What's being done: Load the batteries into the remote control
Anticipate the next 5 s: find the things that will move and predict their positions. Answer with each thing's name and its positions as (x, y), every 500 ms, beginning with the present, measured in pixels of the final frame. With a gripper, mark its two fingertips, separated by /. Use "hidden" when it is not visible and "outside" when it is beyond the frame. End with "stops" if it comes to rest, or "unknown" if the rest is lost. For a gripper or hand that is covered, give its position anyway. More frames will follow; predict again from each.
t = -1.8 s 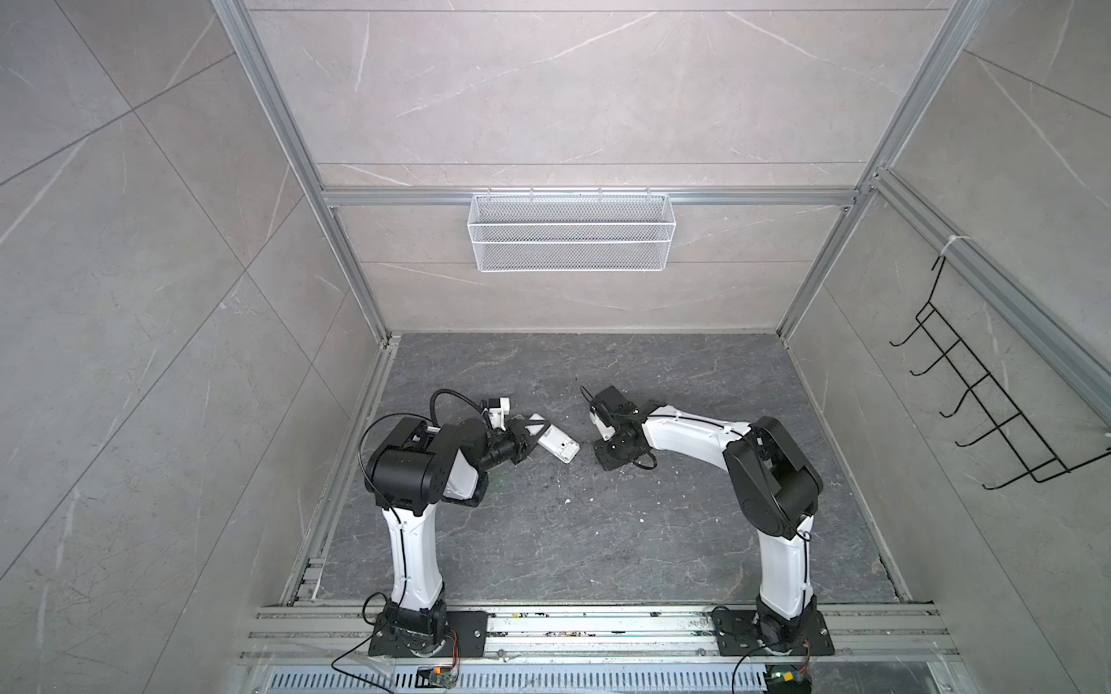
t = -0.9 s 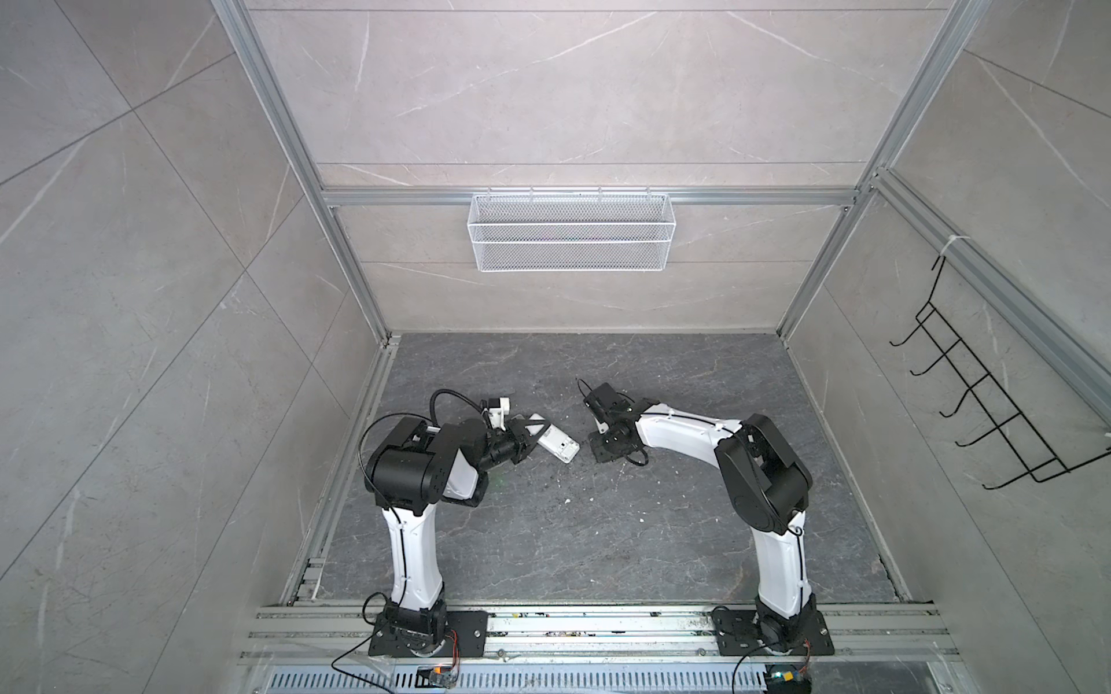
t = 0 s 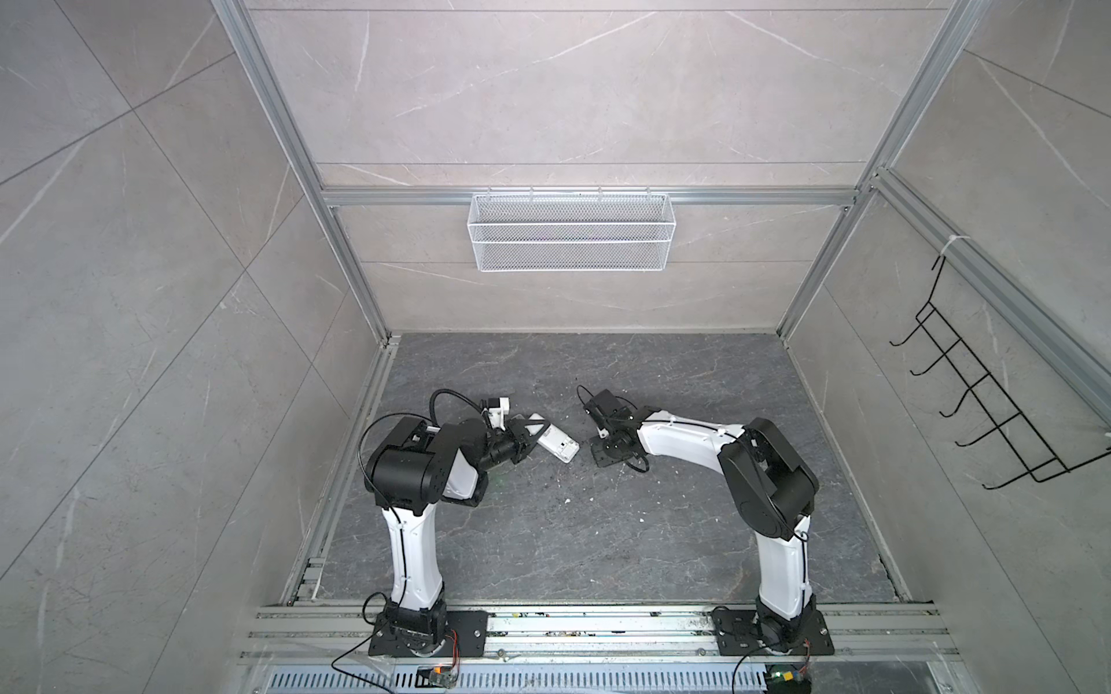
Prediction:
robot's right gripper: (603, 454)/(610, 452) (607, 455)/(610, 454) (618, 446)/(622, 447) (575, 435)/(579, 436) (563, 422)/(566, 423) (565, 426)/(569, 427) (565, 429)/(568, 430) (562, 426)/(565, 427) (562, 431)/(565, 432) stops

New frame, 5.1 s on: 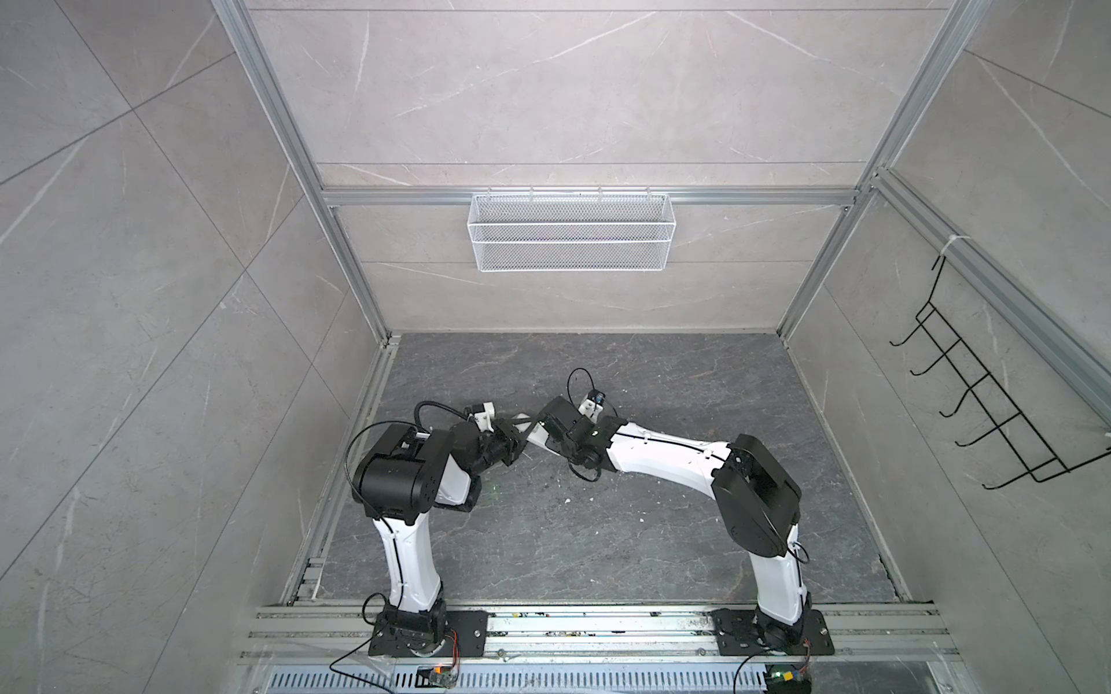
white remote control: (542, 434) (542, 434) (542, 434) (542, 434) (542, 434) (542, 434) (542, 434) (542, 431) (544, 420) (552, 401) (558, 387)
robot's left gripper: (534, 425)/(535, 421) (534, 424)/(535, 420) (534, 424)/(535, 420) (534, 424)/(535, 420) (533, 424)/(534, 420) (533, 424)/(534, 420) (533, 424)/(534, 420) (533, 424)/(534, 420) (540, 402)/(539, 398) (552, 384)/(551, 379) (554, 380)/(552, 375)
robot's right gripper: (563, 437)/(566, 439) (564, 436)/(566, 438) (564, 437)/(567, 438) (564, 435)/(567, 436) (562, 436)/(565, 438) (562, 437)/(564, 439) (559, 437)/(566, 440) (554, 430)/(564, 435) (594, 408)/(610, 415) (609, 385)/(626, 390) (604, 385)/(620, 389)

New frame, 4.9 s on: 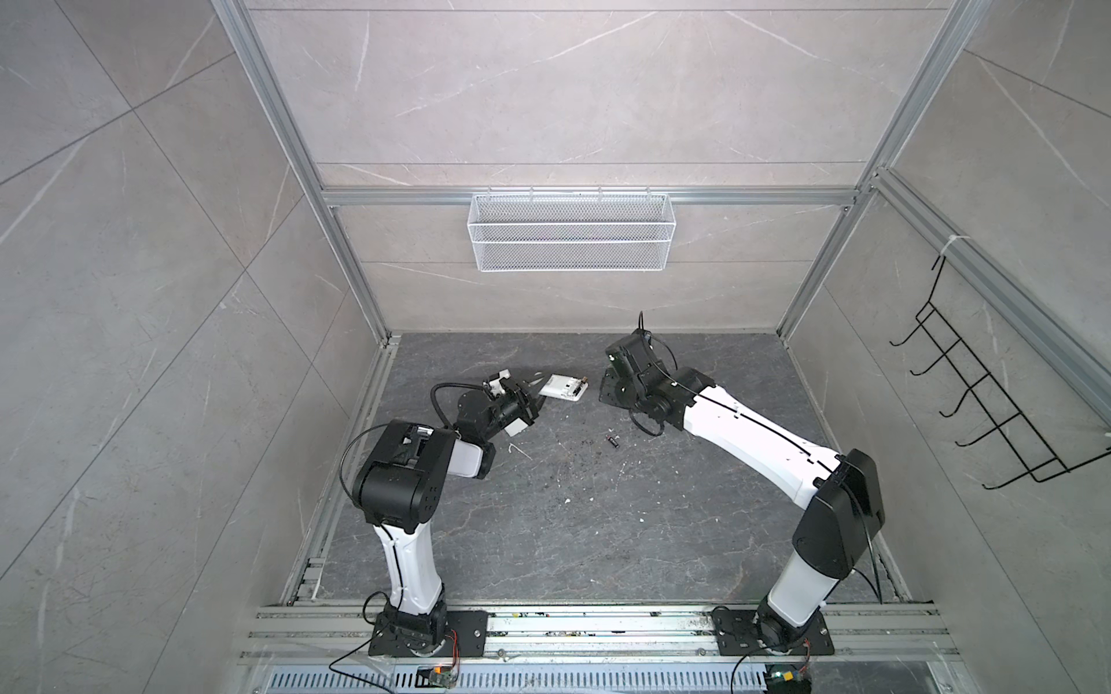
robot's right gripper: (604, 385)/(621, 389) (598, 385)/(614, 389) (595, 380)/(612, 384) (604, 388)/(625, 394) (585, 382)/(609, 412) (584, 376)/(590, 412) stops

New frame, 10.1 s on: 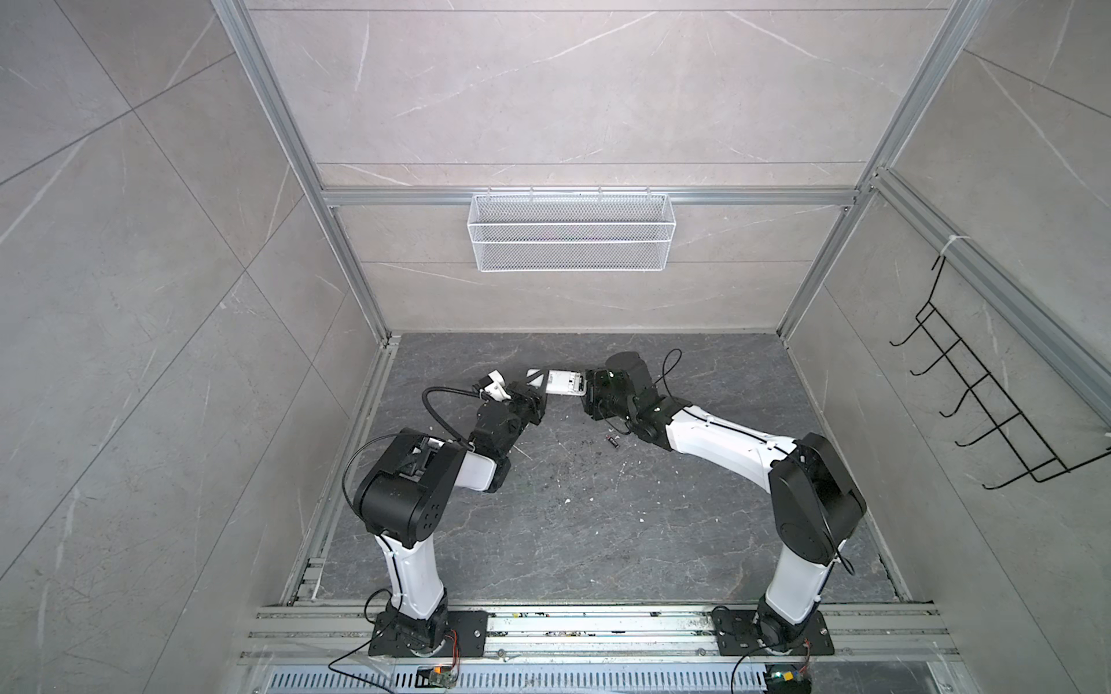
white remote control: (557, 382) (557, 380) (555, 378) (554, 376) (557, 378) (556, 377) (554, 378) (539, 406) (539, 430) stops
small black battery: (580, 383) (580, 382) (580, 380) (576, 378) (578, 381) (578, 381) (577, 383) (560, 413) (557, 439) stops
robot's left gripper: (547, 375)/(546, 370) (547, 374)/(546, 370) (547, 373)/(546, 368) (547, 372)/(545, 367) (549, 373)/(547, 369) (550, 371)/(548, 367) (549, 371)/(547, 367) (524, 398)/(523, 393) (529, 425)/(531, 422) stops
robot's right gripper: (580, 371)/(580, 391) (581, 373)/(581, 389) (576, 362)/(579, 389) (575, 354)/(589, 374) (576, 368)/(586, 379) (578, 372)/(583, 379) (574, 368)/(587, 384) (608, 403)/(629, 413) (614, 428)/(632, 430) (604, 438)/(621, 439) (617, 439)/(624, 440)

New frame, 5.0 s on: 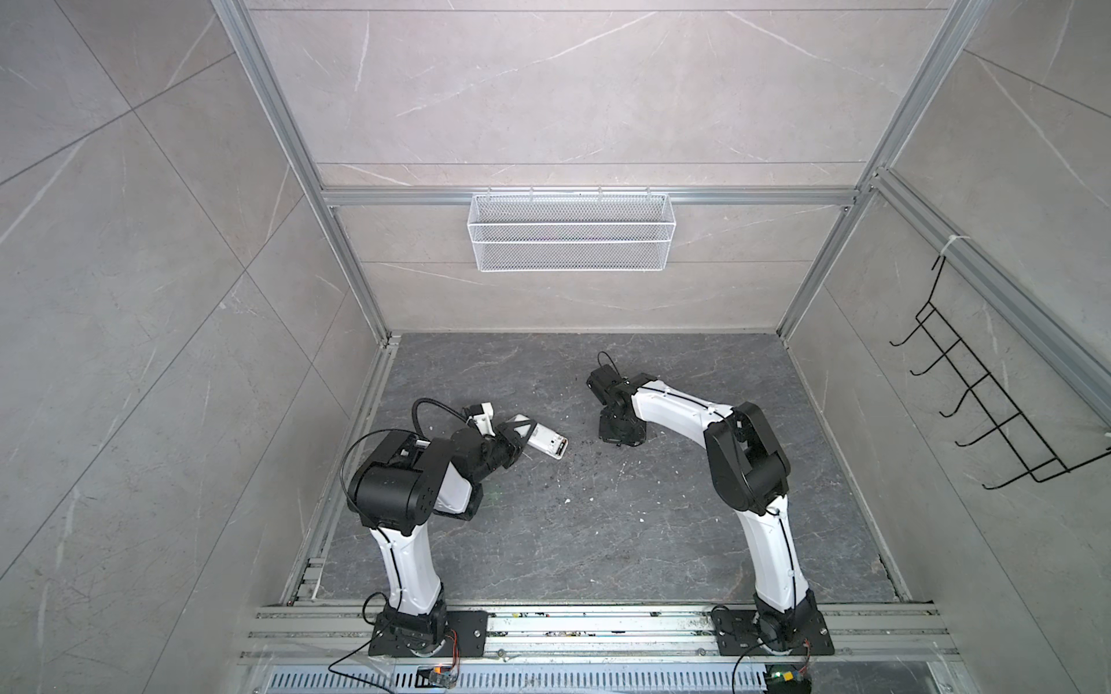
robot's right gripper: (617, 439)/(624, 440) (625, 448)/(627, 450) (613, 440)/(625, 465) (616, 429)/(646, 432) (623, 466)/(643, 451) (621, 463)/(637, 450) (619, 457)/(634, 444) (615, 453)/(627, 442) (619, 448)/(621, 446) (625, 453)/(628, 452) (622, 463)/(637, 463)

